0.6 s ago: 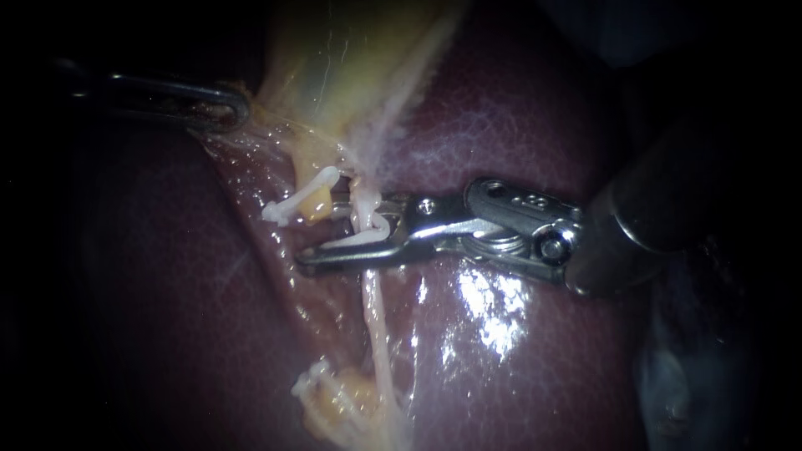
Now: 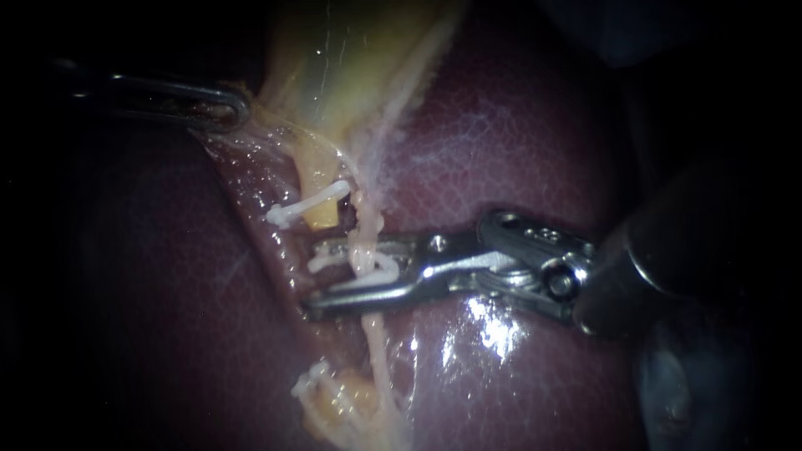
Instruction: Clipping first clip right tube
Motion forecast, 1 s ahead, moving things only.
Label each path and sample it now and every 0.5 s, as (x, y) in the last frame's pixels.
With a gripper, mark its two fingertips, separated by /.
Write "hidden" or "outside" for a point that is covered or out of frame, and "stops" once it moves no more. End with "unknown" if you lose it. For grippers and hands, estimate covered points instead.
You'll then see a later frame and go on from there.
white surgical clip: (355, 271) (357, 345) (361, 377)
right gripper: (305, 308)/(309, 247) (308, 385)/(309, 328) (318, 420)/(313, 363)

